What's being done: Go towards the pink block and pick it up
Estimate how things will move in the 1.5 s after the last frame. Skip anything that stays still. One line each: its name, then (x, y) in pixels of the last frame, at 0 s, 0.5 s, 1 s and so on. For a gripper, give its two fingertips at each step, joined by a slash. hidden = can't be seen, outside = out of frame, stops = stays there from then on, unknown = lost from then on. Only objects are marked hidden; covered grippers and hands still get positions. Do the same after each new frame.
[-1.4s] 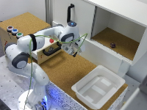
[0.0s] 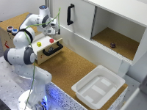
white robot gripper: (45, 37)/(47, 34) (45, 38)/(48, 35) (47, 40)/(51, 37) (48, 42)/(53, 39)

